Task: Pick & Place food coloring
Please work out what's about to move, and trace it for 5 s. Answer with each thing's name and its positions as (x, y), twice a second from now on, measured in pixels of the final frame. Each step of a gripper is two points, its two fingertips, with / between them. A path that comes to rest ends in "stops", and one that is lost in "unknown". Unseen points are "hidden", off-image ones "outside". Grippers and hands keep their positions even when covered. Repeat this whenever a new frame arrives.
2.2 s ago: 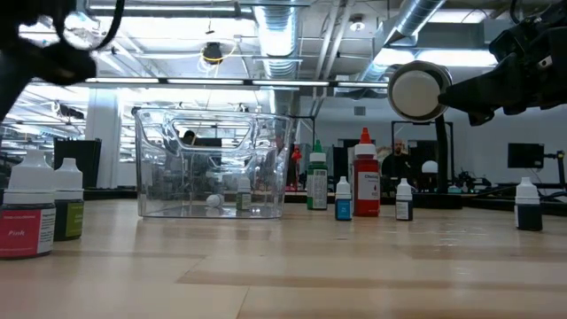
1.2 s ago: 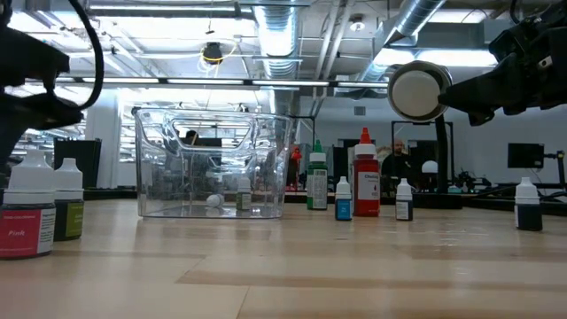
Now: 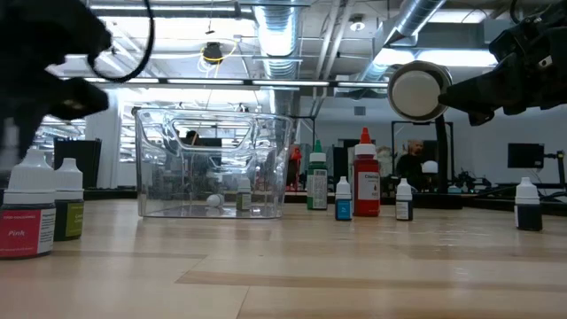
small dropper bottle with purple label: (9, 147) (123, 84) (199, 69) (243, 99) (251, 142) (258, 184) (259, 187) (261, 190) stops
robot's left gripper: (19, 154)/(5, 151) (141, 76)/(136, 70) (207, 67)/(206, 63) (254, 101)/(254, 100) (267, 163)/(267, 163) (261, 181)/(261, 182) (261, 180)/(261, 182) (267, 180)/(266, 181) (266, 180)/(266, 181) (266, 151)/(266, 150) (226, 90)/(216, 88)

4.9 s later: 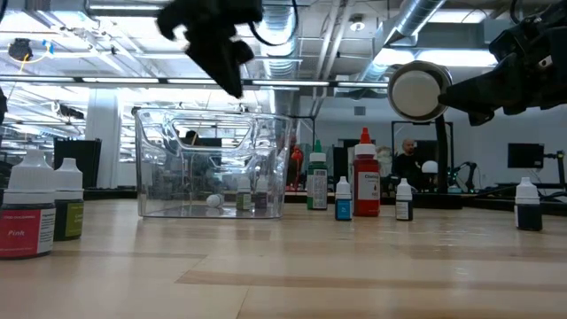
robot's left gripper: (240, 98)/(234, 95) (161, 65)/(142, 61) (71, 45)/(41, 39) (3, 92)/outside outside outside outside outside outside outside (10, 147)/outside

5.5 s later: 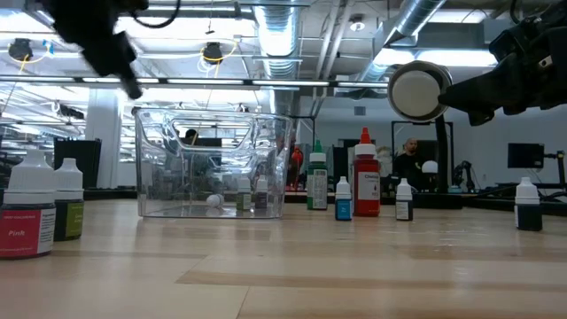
small black dropper bottle with white cap: (129, 83) (218, 79) (244, 105) (245, 122) (248, 149) (250, 157) (251, 165) (254, 170) (260, 170) (259, 181) (257, 190)
robot's left gripper: (139, 82)/(136, 78) (226, 75)/(227, 73) (255, 115)/(256, 113) (250, 116)/(247, 115) (251, 140)/(246, 140) (247, 155)/(241, 155) (256, 157)/(251, 158) (268, 144)/(264, 144) (261, 153)/(258, 153) (260, 171)/(257, 172) (263, 175)/(260, 175)

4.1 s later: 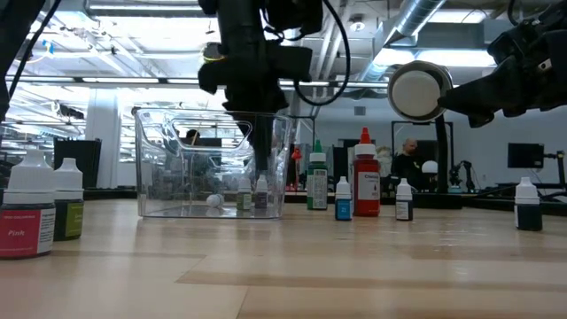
small black dropper bottle with white cap: (261, 170) (258, 184) (257, 190) (257, 190) (257, 190) (257, 191) (253, 192) stops
robot's left gripper: (264, 157)/(261, 157) (260, 175)/(258, 175) (263, 175)/(260, 175) (262, 175)/(259, 175) (262, 175)/(259, 175) (262, 175)/(258, 175) (264, 175)/(257, 175) (268, 166)/(262, 166) (252, 113)/(241, 107) (125, 15)/(91, 6) outside

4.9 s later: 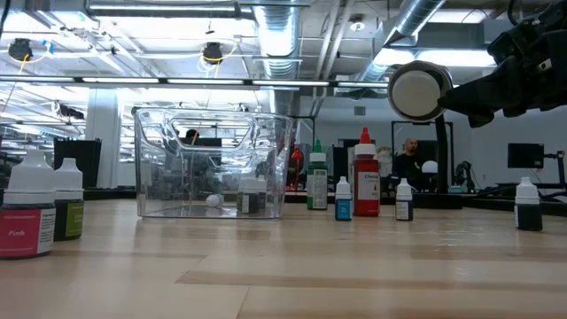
robot's left gripper: outside outside outside outside outside outside outside outside outside (57, 5)/outside (89, 4)/outside

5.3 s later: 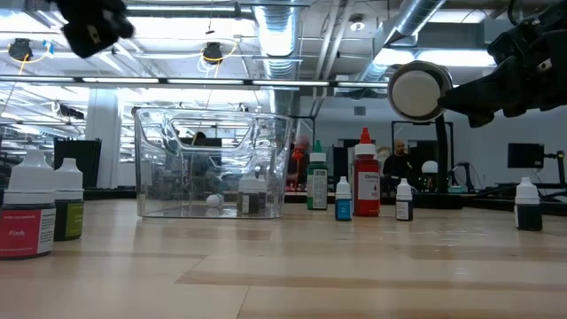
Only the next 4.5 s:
small dark food coloring bottle: (119, 24) (207, 55) (229, 82) (233, 101) (241, 136) (238, 168) (240, 174) (242, 180) (244, 185) (244, 188)
robot's left gripper: (130, 23)/(127, 13) (210, 55)/(212, 49) (231, 82)/(235, 77) (237, 99)/(239, 97) (248, 133)/(248, 133) (244, 164)/(243, 166) (242, 164)/(241, 166) (240, 169)/(239, 171) (246, 179)/(245, 182) (250, 180)/(247, 183)

